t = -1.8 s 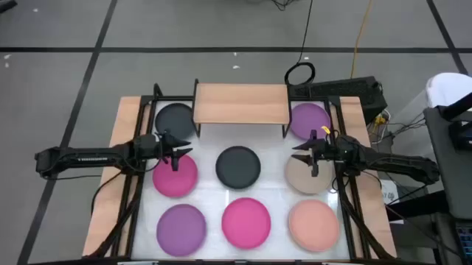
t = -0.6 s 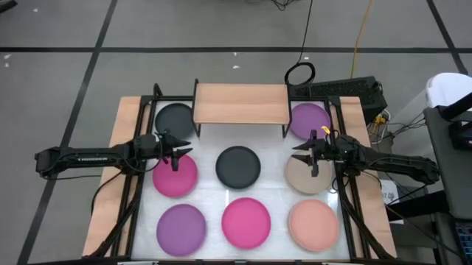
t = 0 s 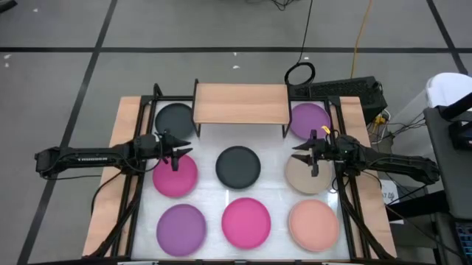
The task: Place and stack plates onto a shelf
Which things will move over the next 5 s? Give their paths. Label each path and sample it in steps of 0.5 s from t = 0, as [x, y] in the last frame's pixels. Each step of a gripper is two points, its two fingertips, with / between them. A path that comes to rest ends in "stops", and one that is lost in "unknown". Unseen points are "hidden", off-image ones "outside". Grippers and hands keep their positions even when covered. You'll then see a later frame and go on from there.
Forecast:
robot's right gripper: [291, 156]/[291, 150] [294, 148]/[294, 142] [293, 140]/[295, 133] [287, 139]/[289, 133] [293, 136]/[295, 130] [301, 131]/[305, 126] [297, 133]/[304, 127] [294, 138]/[301, 131] [295, 139]/[301, 133] [298, 136]/[299, 135] [298, 133]/[298, 132]

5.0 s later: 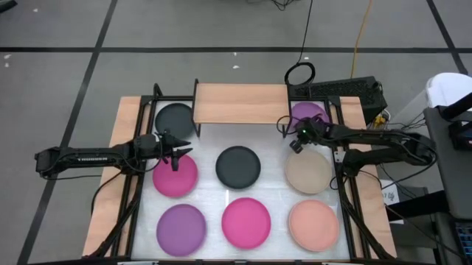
purple plate: [310, 120] [313, 112] [309, 96] [289, 94] [269, 95] [265, 102] stops
robot's right gripper: [298, 133]/[298, 132] [301, 123]/[301, 123] [298, 111]/[298, 111] [293, 102]/[293, 102] [266, 117]/[266, 117] [262, 123]/[262, 123] [260, 125]/[260, 125] [258, 125]/[259, 123] [263, 122]/[264, 117] [283, 138]/[283, 132] [287, 144]/[287, 139]

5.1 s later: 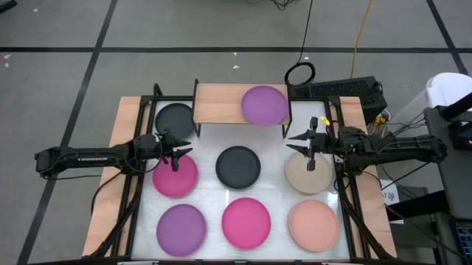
black plate: [176, 121] [176, 121] [176, 121] [176, 121] [176, 121] [176, 121] [176, 121] [176, 121] [175, 121] [179, 113] [189, 96]
robot's left gripper: [192, 144]/[193, 149] [192, 142]/[193, 148] [192, 139]/[194, 144] [192, 135]/[194, 141] [184, 125]/[186, 131] [182, 131]/[185, 136] [182, 133]/[185, 138] [178, 134]/[182, 138] [177, 134]/[182, 141] [181, 133]/[181, 133] [178, 106]/[178, 106]

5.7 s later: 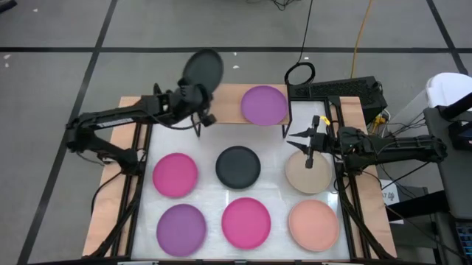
black plate: [203, 73] [234, 85] [250, 94] [254, 99] [259, 105] [260, 105] [260, 104] [260, 104] [261, 104] [265, 103] [265, 103]
robot's left gripper: [213, 93]/[213, 94] [243, 108]/[243, 109] [257, 115]/[257, 115] [256, 120]/[256, 121] [256, 118]/[256, 121] [256, 117]/[256, 122] [252, 106]/[254, 114] [236, 109]/[237, 117] [236, 106]/[239, 113] [237, 104]/[240, 111] [234, 99]/[238, 107]
robot's right gripper: [287, 140]/[288, 135] [294, 137]/[295, 132] [299, 136]/[300, 131] [299, 136]/[300, 131] [299, 136]/[300, 131] [299, 136]/[300, 131] [299, 137]/[300, 132] stops

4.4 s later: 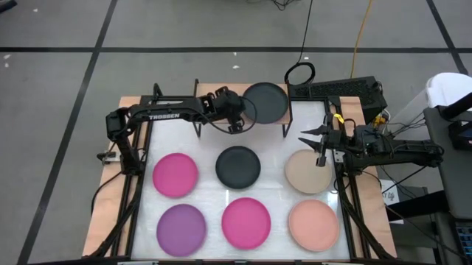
beige plate: [309, 172] [309, 172] [309, 172] [309, 172] [309, 172] [309, 172] [309, 171] [308, 171] [306, 167] [300, 162] [288, 163]
robot's left gripper: [238, 104]/[241, 112] [235, 101]/[238, 108] [230, 99]/[234, 107] [220, 101]/[225, 108] [219, 98]/[224, 106] [219, 98]/[224, 106] [221, 104]/[226, 112] [223, 110]/[228, 118] stops
robot's right gripper: [298, 138]/[299, 133] [298, 139]/[299, 134] [298, 141]/[299, 136] [297, 139]/[299, 134] [296, 136]/[297, 132] [297, 147]/[298, 143] [289, 173]/[290, 169] [288, 183]/[289, 179] [289, 182]/[290, 178] [289, 181]/[289, 180] [285, 181]/[285, 181]

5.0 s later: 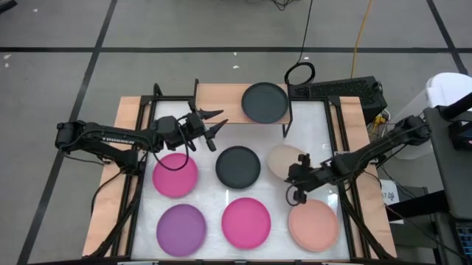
beige plate: [288, 163] [278, 146] [280, 99] [269, 93] [266, 97] stops
robot's left gripper: [224, 111]/[228, 120] [224, 112]/[228, 121] [224, 111]/[228, 120] [224, 111]/[228, 120] [224, 111]/[228, 120] [224, 111]/[228, 120] [224, 112]/[228, 120] [228, 132]/[230, 141] [225, 162]/[223, 171] [225, 181]/[221, 188] [227, 177]/[223, 183]
robot's right gripper: [285, 180]/[285, 180] [282, 172]/[282, 172] [277, 125]/[277, 125] [262, 117]/[262, 117] [261, 117]/[261, 117] [261, 119]/[262, 116] [261, 123]/[264, 114] [274, 144]/[276, 136] [283, 150]/[285, 142] stops

